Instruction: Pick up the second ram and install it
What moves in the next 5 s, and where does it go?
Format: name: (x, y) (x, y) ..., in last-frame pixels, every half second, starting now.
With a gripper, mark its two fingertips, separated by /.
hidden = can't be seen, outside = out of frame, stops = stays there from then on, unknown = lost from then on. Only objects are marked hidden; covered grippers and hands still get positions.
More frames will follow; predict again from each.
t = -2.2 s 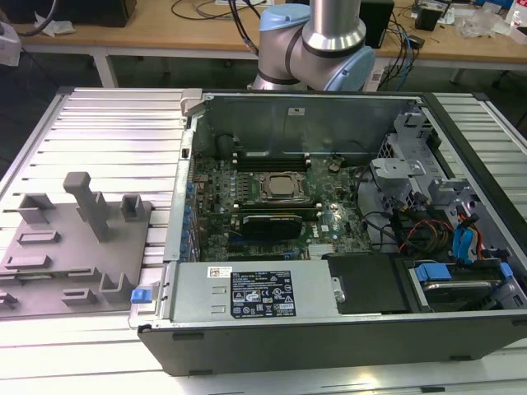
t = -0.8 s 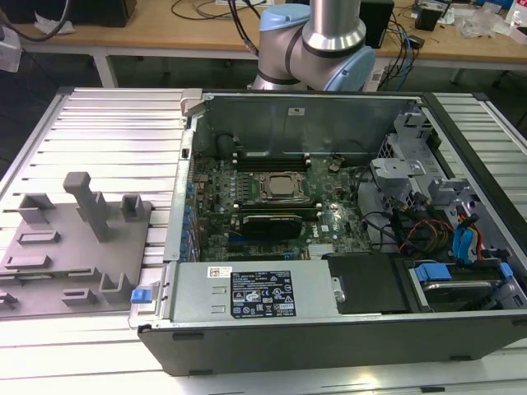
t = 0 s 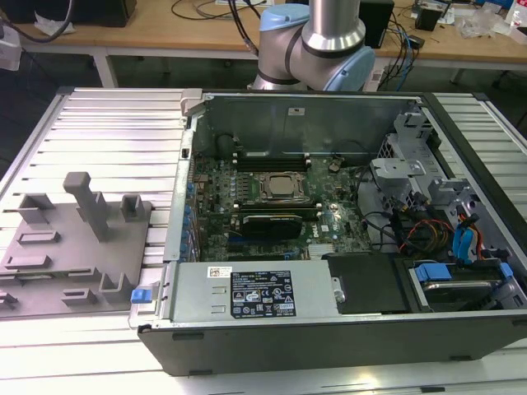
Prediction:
gripper: outside outside outside outside outside outside (1, 206)/outside (4, 209)/outside (7, 213)/(2, 222) (10, 217)/(5, 226) (12, 219)/(7, 228)

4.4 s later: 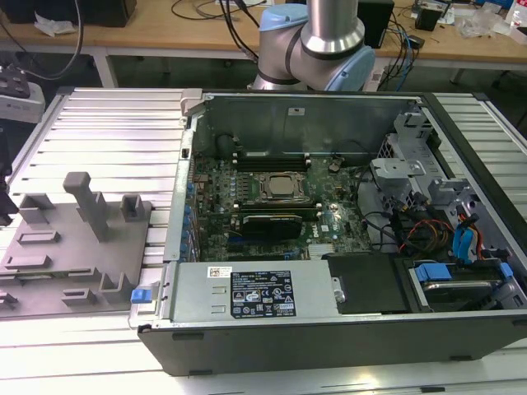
gripper: (9, 216)/(4, 225) (12, 219)/(7, 228) (15, 223)/(10, 232) (17, 226)/(13, 235) (20, 229)/(15, 238) (22, 232)/(18, 241) (25, 235)/(20, 244) (27, 239)/(23, 248) (30, 241)/(25, 250) (32, 244)/(27, 253) (33, 246)/(29, 254)

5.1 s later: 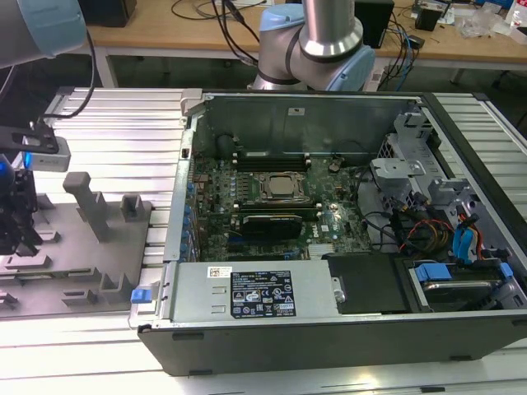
gripper: (33, 247)/(29, 256) (34, 257)/(29, 266) (38, 263)/(34, 272) (41, 268)/(37, 277) (44, 274)/(41, 282) (46, 275)/(43, 284) (46, 276)/(43, 285) stops

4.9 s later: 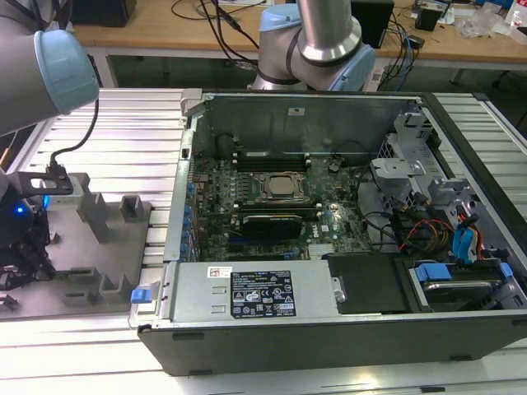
green RAM stick: (43, 276) (40, 273) (38, 270) (35, 266) (32, 263) (30, 260) (26, 255) (22, 251) (19, 247) (16, 244) (12, 240)
gripper: (45, 279)/(44, 281) (43, 277)/(42, 279) (40, 274)/(39, 276) (37, 270)/(36, 272) (33, 266)/(32, 268) (31, 263)/(30, 265) (27, 259)/(26, 261) (23, 254)/(22, 256) (20, 250)/(18, 252) (16, 246)/(15, 248) (13, 242)/(12, 244)

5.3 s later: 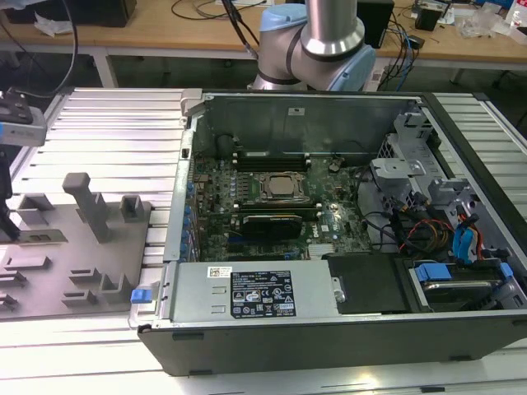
green RAM stick: (10, 237) (6, 232) (2, 226) (1, 220) (0, 216) (0, 212) (0, 208) (0, 204) (0, 201) (0, 187) (0, 170)
gripper: (10, 238)/(9, 240) (6, 233)/(5, 236) (0, 227)/outside outside outside outside outside outside outside outside outside

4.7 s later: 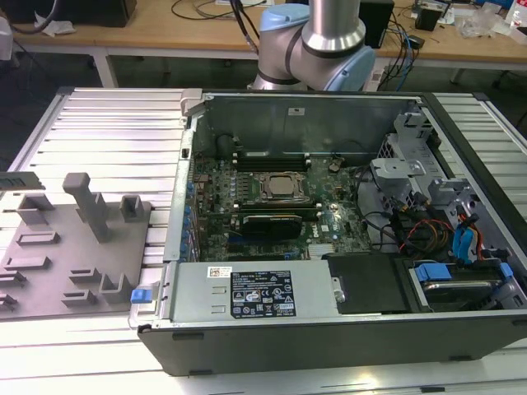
green RAM stick: (0, 181) (0, 163) (0, 149) (0, 141) (0, 131) (0, 120) (0, 113) (0, 113) (4, 113) (12, 113) (21, 114)
gripper: outside outside outside outside outside outside outside outside outside (11, 112)/(10, 114) (32, 112)/(31, 114)

